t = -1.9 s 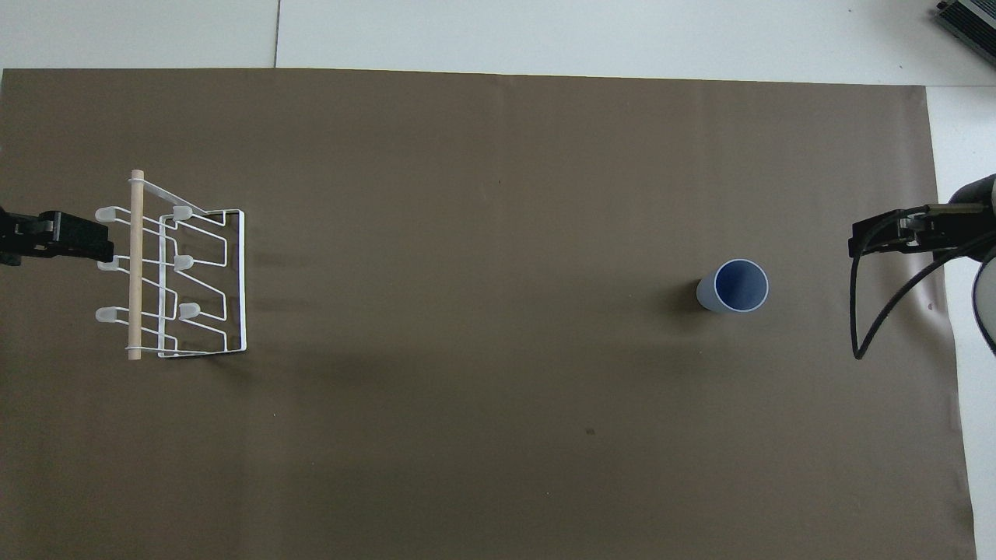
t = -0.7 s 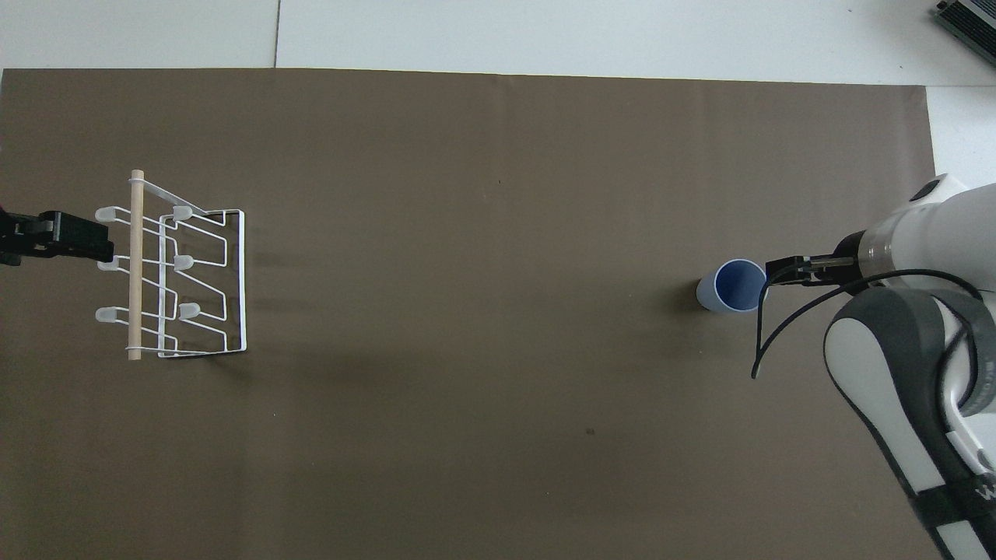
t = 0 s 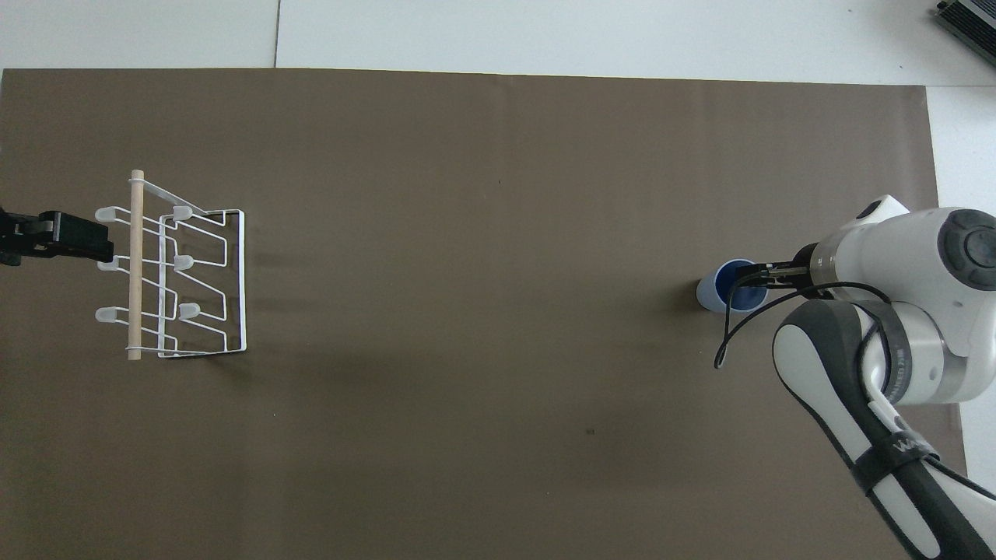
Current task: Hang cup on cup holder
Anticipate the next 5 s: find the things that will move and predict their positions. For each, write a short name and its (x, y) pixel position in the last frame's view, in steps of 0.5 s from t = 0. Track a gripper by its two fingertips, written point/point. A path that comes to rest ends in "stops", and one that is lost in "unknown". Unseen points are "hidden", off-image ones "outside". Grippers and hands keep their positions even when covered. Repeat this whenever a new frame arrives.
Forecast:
blue plastic cup: (733, 288) (733, 288) (733, 288) (729, 286) (727, 287) (721, 291) (683, 303) (614, 298) (501, 276) (392, 257) (341, 254)
robot's left gripper: (103, 251)/(16, 255) (103, 251)/(16, 255) (103, 251)/(16, 255) (103, 251)/(16, 255) (103, 251)/(16, 255) (103, 251)/(16, 255) (104, 254)/(17, 257) (128, 254)/(44, 256) (180, 257)/(109, 272) (236, 269)/(191, 325) (209, 208)/(205, 299)
robot's right gripper: (800, 277)/(741, 278) (791, 288)/(734, 285) (789, 291)/(734, 285) (753, 290)/(736, 287) (745, 289)/(743, 289) (744, 292)/(741, 292) (708, 301)/(706, 301) (642, 301)/(641, 301) (515, 275)/(514, 275) (402, 255)/(400, 255) (358, 262)/(356, 261)

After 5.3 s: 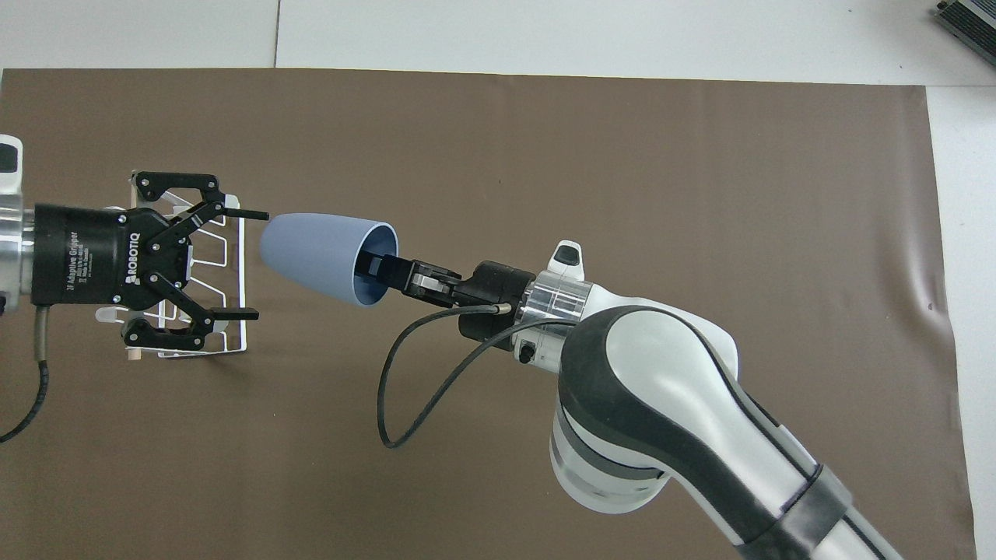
blue plastic cup: (330, 257) (317, 266) (317, 264) (317, 264) (316, 268) (318, 270) (306, 272) (257, 274) (226, 279) (218, 269) (181, 217)
robot's left gripper: (264, 218)/(254, 308) (288, 209)/(281, 300) (290, 209)/(283, 298) (299, 218)/(289, 304) (301, 222)/(294, 288) (306, 225)/(298, 291) (300, 226)/(289, 290) (256, 227)/(234, 281) (203, 231)/(161, 273) (230, 232)/(174, 266) (171, 161)/(115, 196)
robot's right gripper: (353, 261)/(351, 261) (340, 270)/(337, 270) (340, 268)/(338, 268) (339, 268)/(337, 268) (339, 270)/(337, 270) (349, 268)/(336, 261) (377, 275)/(337, 255) (434, 226)/(378, 237) (515, 168)/(463, 209) (600, 166)/(565, 224) (706, 196)/(652, 237)

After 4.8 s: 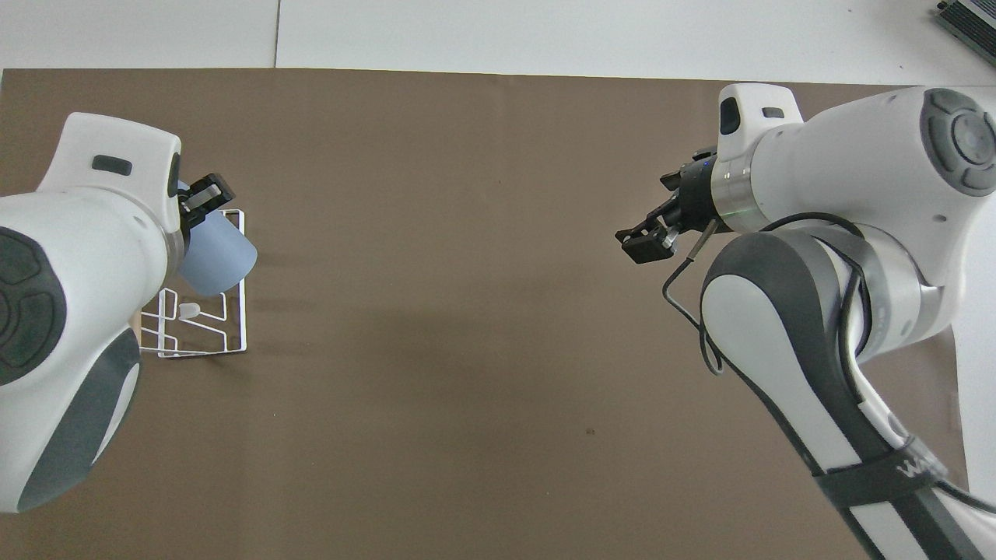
blue plastic cup: (209, 252) (145, 170) (152, 168) (159, 178) (167, 193) (174, 199) (209, 227) stops
robot's left gripper: (207, 199)/(149, 233) (138, 129)/(86, 162) (146, 127)/(96, 155) (153, 138)/(103, 164) (164, 155)/(114, 178) (170, 160)/(121, 183) (176, 157)/(111, 187) (204, 156)/(137, 184) (205, 140)/(136, 172) (159, 170)/(75, 190) (138, 233)/(44, 236)
robot's right gripper: (661, 184)/(620, 236) (790, 216)/(726, 239) (890, 259)/(810, 261) (927, 270)/(850, 263) (942, 270)/(865, 263) (978, 264)/(895, 256) stops

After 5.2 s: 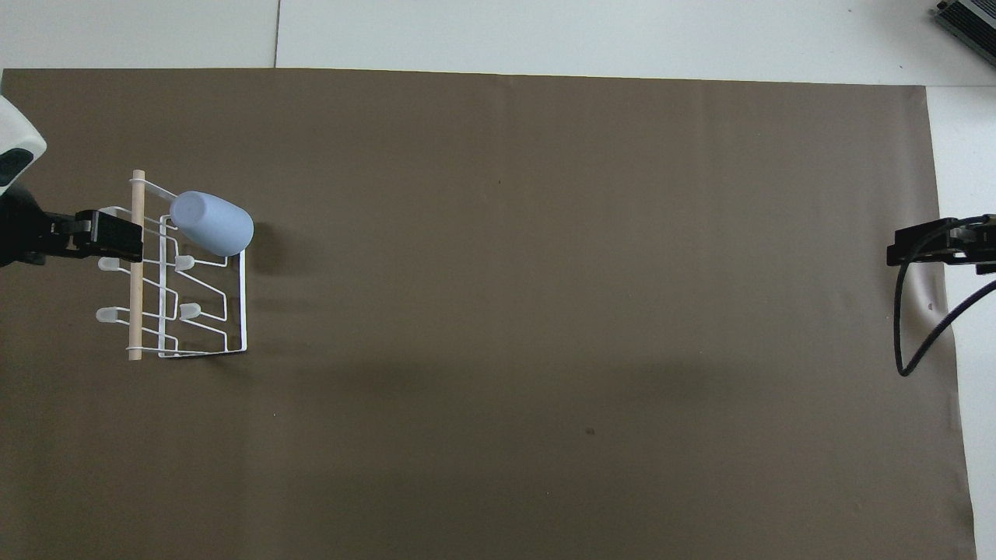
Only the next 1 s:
robot's left gripper: (134, 250)/(42, 253) (104, 248)/(13, 250) (104, 255)/(13, 251)

